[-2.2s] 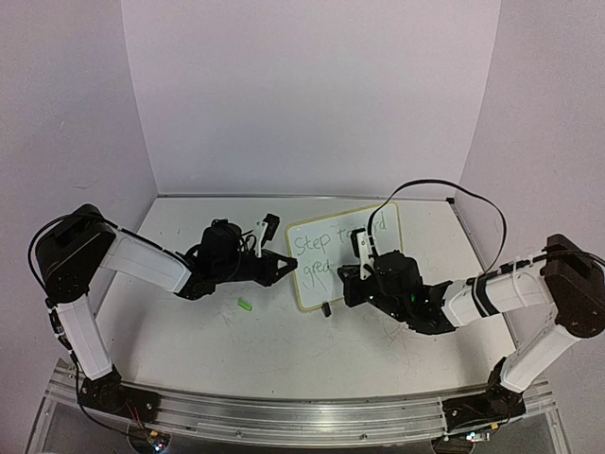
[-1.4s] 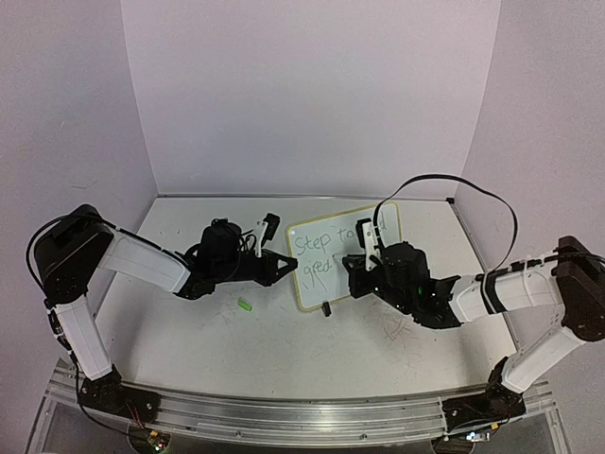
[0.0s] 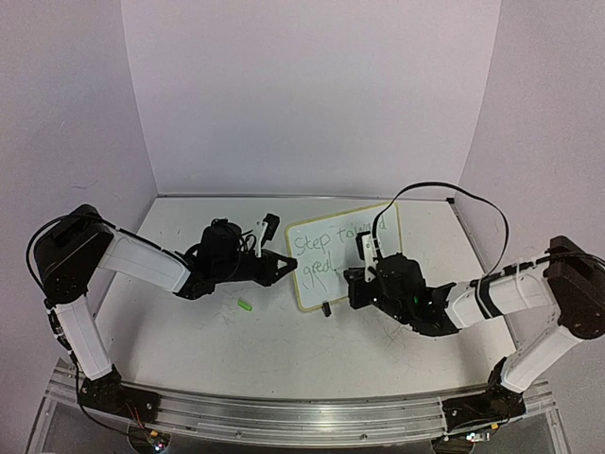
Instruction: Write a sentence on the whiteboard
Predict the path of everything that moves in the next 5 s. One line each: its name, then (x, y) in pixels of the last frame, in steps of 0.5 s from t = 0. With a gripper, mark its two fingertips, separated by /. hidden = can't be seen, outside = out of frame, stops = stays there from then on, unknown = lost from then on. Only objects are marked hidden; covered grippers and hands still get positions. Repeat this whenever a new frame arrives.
marker pen: (350, 275) (345, 270) (344, 264) (359, 260) (362, 257) (360, 262) (357, 267) (354, 273) (356, 267) stops
right gripper: (344, 275)/(347, 271) (340, 270)/(342, 266) (338, 264)/(341, 260) (353, 260)/(356, 256) (356, 257)/(359, 252) (354, 262)/(356, 258) (351, 267)/(354, 263) (347, 273)/(350, 269) (349, 267)/(352, 264) stops

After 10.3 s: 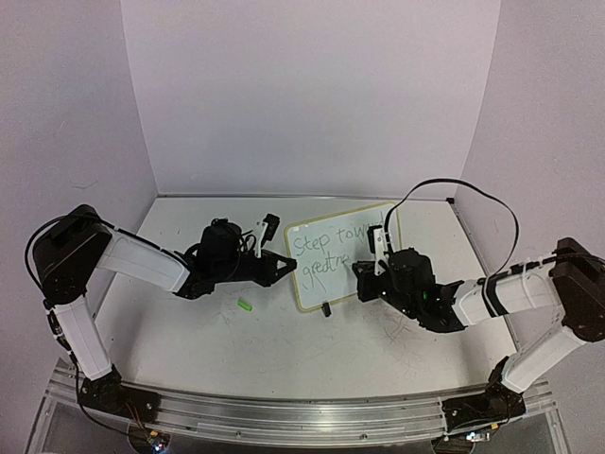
marker pen: (358, 268) (364, 269) (367, 258) (366, 258) (365, 260) (363, 266) (363, 269) (367, 263) (370, 258) (369, 258) (366, 260)
right gripper: (352, 268)/(354, 264) (358, 269)/(361, 265) (361, 257)/(364, 253) (359, 258)/(362, 254) (359, 260)/(361, 256) (356, 266)/(359, 263) (358, 269)/(360, 265) (361, 263)/(364, 259) (365, 257)/(367, 253) (362, 257)/(365, 253) (360, 260)/(363, 256)

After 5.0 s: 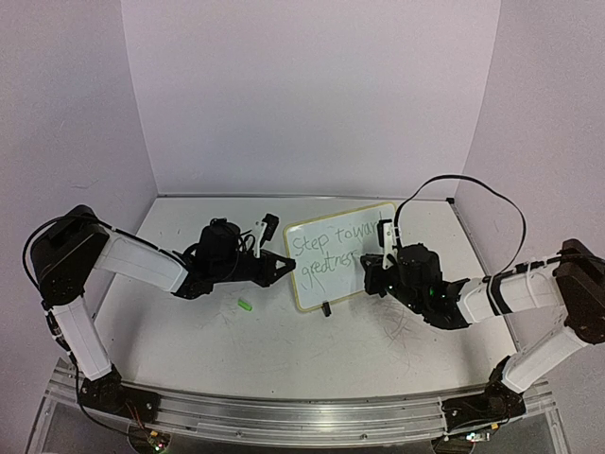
marker pen: (366, 260) (367, 262) (368, 266) (370, 265) (373, 264) (372, 263) (384, 258) (398, 250) (390, 250) (379, 253) (375, 255)
left gripper: (295, 266)/(294, 260) (295, 266)/(294, 260) (295, 266)/(294, 260) (295, 266)/(294, 260) (294, 267)/(293, 261) (294, 267)/(293, 261) (291, 267)/(290, 261) (280, 268)/(279, 262) (245, 284)/(256, 276) (214, 311)/(246, 301) (219, 308)/(242, 300)
right gripper: (360, 260)/(363, 256) (361, 262)/(364, 258) (362, 266)/(365, 262) (365, 265)/(368, 261) (368, 264)/(370, 260) (367, 263)/(370, 259) (378, 258)/(380, 254) (391, 249)/(394, 245) (383, 249)/(386, 245) (372, 253)/(375, 248) (368, 255)/(371, 251)

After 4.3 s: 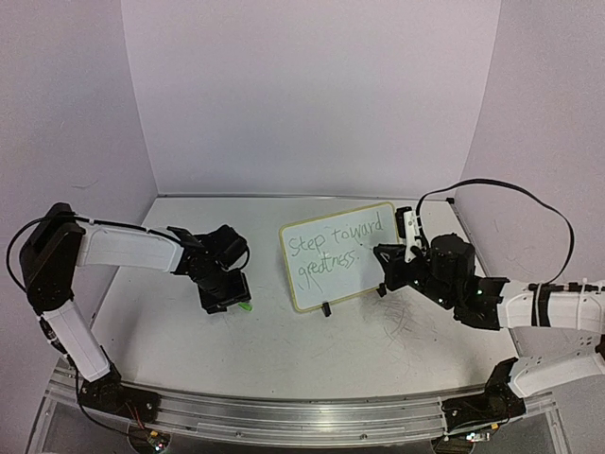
marker pen: (380, 252) (377, 254) (373, 257) (370, 260) (329, 262) (286, 265) (257, 267) (257, 268) (254, 265) (242, 255) (226, 241)
green marker cap: (245, 305) (241, 305) (237, 305) (233, 305) (234, 288) (234, 270) (235, 258) (235, 257) (235, 255) (226, 244) (211, 231)
left gripper: (212, 312)/(248, 301) (217, 309)/(244, 300) (223, 306)/(240, 300) (229, 304)/(235, 299) (230, 288)/(235, 283) (231, 272)/(234, 266) (232, 261)/(233, 254) (232, 260)/(233, 253) (231, 257)/(233, 250) (223, 246)/(225, 240) (208, 233)/(211, 227)
right gripper: (373, 252)/(376, 247) (370, 254)/(372, 250) (366, 257)/(369, 253) (362, 260)/(365, 255) (322, 262)/(325, 258) (278, 265)/(281, 261) (250, 267)/(253, 263) (251, 267)/(253, 263) (247, 264)/(250, 260) (234, 252)/(237, 248) (218, 239)/(221, 235)

